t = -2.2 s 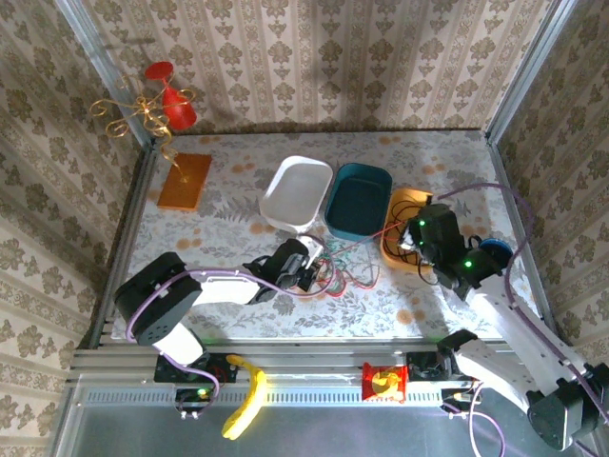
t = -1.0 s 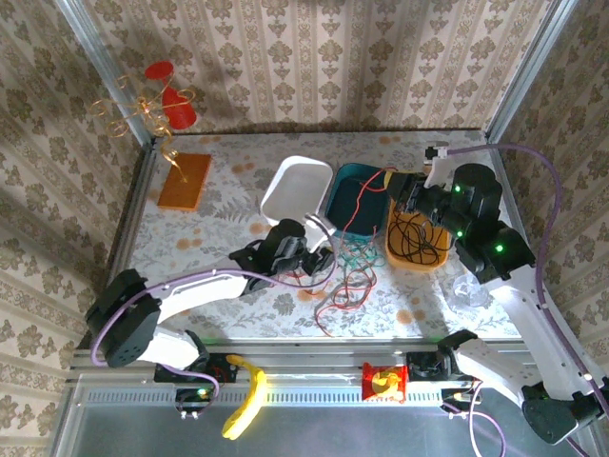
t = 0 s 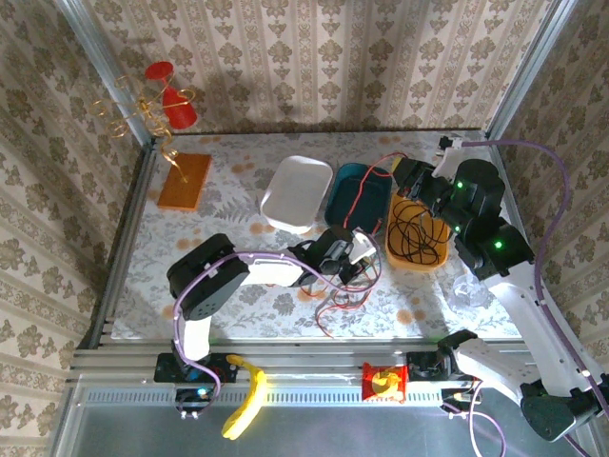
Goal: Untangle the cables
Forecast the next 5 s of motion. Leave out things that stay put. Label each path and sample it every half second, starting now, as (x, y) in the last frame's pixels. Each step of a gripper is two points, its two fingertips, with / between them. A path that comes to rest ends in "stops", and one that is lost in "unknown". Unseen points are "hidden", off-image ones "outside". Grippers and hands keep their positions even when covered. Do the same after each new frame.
red cable: (364, 189) (373, 186) (373, 190) (367, 195) (361, 200) (358, 194) (358, 178) (360, 157) (378, 138) (364, 172) (356, 195)
green cable: (359, 255) (351, 255) (342, 254) (337, 253) (332, 252) (328, 251) (324, 251) (320, 252) stops
robot's left gripper: (368, 260)/(369, 261) (353, 265)/(353, 266) (317, 266)/(318, 267) (315, 263)/(316, 263) (313, 261)/(314, 261) stops
robot's right gripper: (396, 157)/(396, 157) (414, 151)/(414, 151) (456, 139)/(457, 139) (415, 117)/(415, 117) (385, 150)/(386, 150) (389, 158)/(390, 158) (399, 119)/(399, 119) (398, 105)/(399, 106) (423, 94)/(423, 95) (393, 131)/(393, 131) (383, 192)/(384, 192)

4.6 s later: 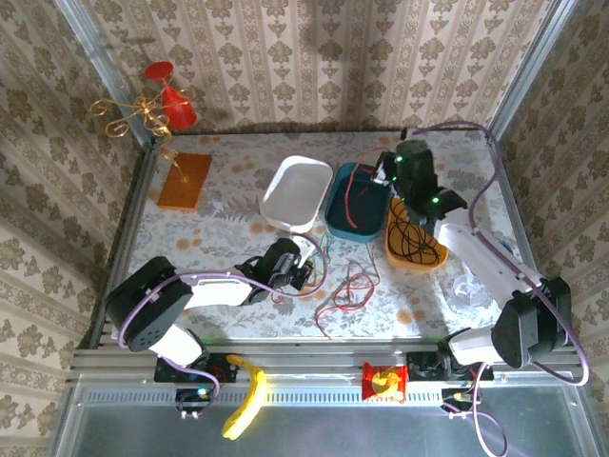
red cable: (358, 187) (356, 198) (356, 199) (357, 201) stops
red cable: (349, 292) (349, 292) (349, 292) (349, 292) (349, 292) (349, 292) (349, 298) (348, 308) (358, 239) (363, 199) (360, 201)
robot's right gripper: (384, 153)/(385, 153) (382, 196)/(383, 196) (371, 180)/(386, 183) (352, 265)/(367, 262) (351, 293)/(367, 287) (356, 289)/(374, 283) (363, 292)/(373, 289) (364, 281)/(364, 281) (367, 214)/(367, 214) (385, 177)/(386, 177) (385, 169)/(385, 169)

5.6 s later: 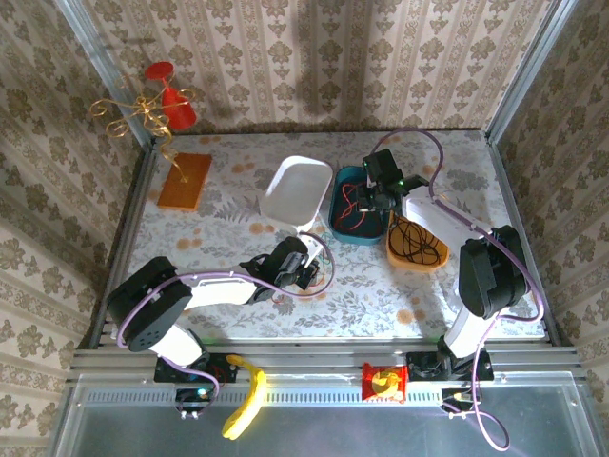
red cable: (299, 284) (299, 284) (299, 284) (299, 284) (299, 284) (305, 292) (317, 299) (353, 272) (375, 232) (378, 200) (371, 187)
robot's left gripper: (315, 259)/(316, 260) (316, 259)/(316, 260) (301, 246)/(310, 251) (297, 249)/(308, 255) (302, 250)/(312, 255) stops
robot's right gripper: (364, 196)/(365, 196) (359, 205)/(372, 204) (323, 270)/(333, 266) (312, 271)/(323, 267) (319, 274)/(328, 270) (326, 270)/(329, 269) (342, 268)/(342, 268) (378, 237)/(378, 237) (411, 189)/(411, 189) (421, 133)/(422, 133) (391, 141)/(392, 141)

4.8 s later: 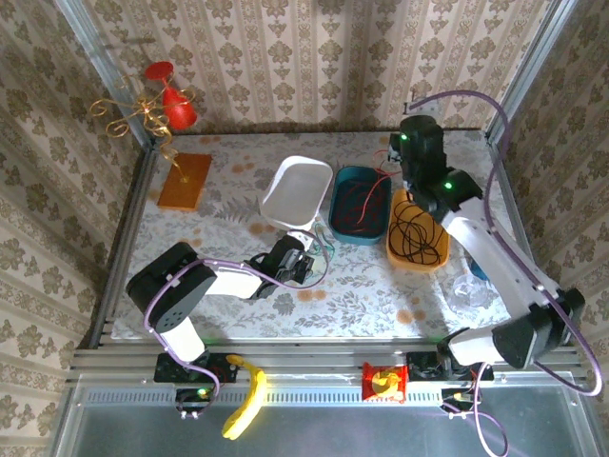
red cable: (378, 182) (360, 195) (346, 189) (343, 190) (343, 190) (343, 190) (344, 188) (347, 183) (358, 175) (369, 176) (368, 188)
robot's left gripper: (302, 253)/(311, 257) (302, 254)/(311, 258) (302, 246)/(312, 251) (296, 244)/(306, 248) (286, 245)/(296, 248) stops
robot's right gripper: (411, 125)/(411, 125) (371, 175)/(372, 175) (369, 195)/(383, 195) (363, 200)/(379, 201) (343, 182)/(357, 183) (358, 179)/(372, 182) (358, 187)/(370, 189) (366, 187)/(367, 187) (375, 163)/(376, 164) (396, 146)/(396, 146) (391, 165)/(392, 165)

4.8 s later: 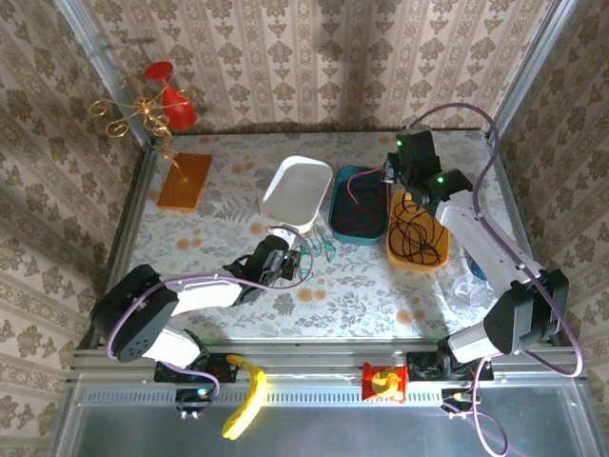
red cable: (371, 186) (363, 192) (358, 190) (354, 189) (355, 194) (356, 199) stops
robot's left gripper: (287, 247)/(298, 250) (288, 247)/(298, 251) (288, 247)/(298, 251) (287, 249)/(297, 252) (290, 247)/(300, 251) (291, 248)/(301, 251) (291, 242)/(301, 246) (293, 243)/(303, 247) (284, 243)/(294, 245) (288, 244)/(298, 246) (300, 247)/(309, 250)
robot's right gripper: (397, 158)/(398, 158) (382, 170)/(383, 170) (366, 171)/(366, 171) (368, 168)/(369, 169) (385, 178)/(385, 178) (357, 201)/(362, 201) (365, 185)/(379, 186) (326, 255)/(336, 251) (304, 274)/(313, 269) (308, 274)/(311, 272) (320, 275)/(320, 274)

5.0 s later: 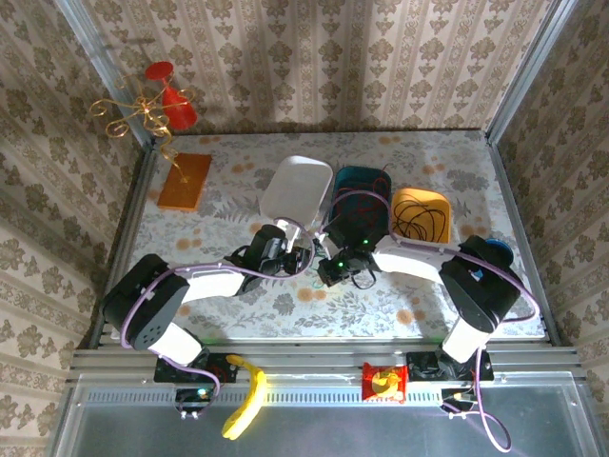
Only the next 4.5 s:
green cable: (321, 260) (330, 247) (327, 246) (337, 241) (346, 235) (346, 238) (320, 265) (315, 273) stops
robot's left gripper: (300, 247)/(309, 250) (299, 244)/(309, 249) (313, 251)/(327, 262) (319, 241)/(321, 243) (297, 250)/(297, 250) (293, 249)/(293, 249) (270, 235)/(280, 237) (285, 254)/(302, 262) (303, 254)/(318, 264) (310, 257)/(318, 262)
robot's right gripper: (320, 274)/(320, 274) (330, 260)/(330, 260) (326, 260)/(327, 260) (326, 260)/(326, 260) (353, 238)/(353, 238) (347, 245)/(348, 245) (324, 281)/(325, 280) (337, 267)/(348, 264) (328, 265)/(339, 263) (320, 267)/(330, 266)

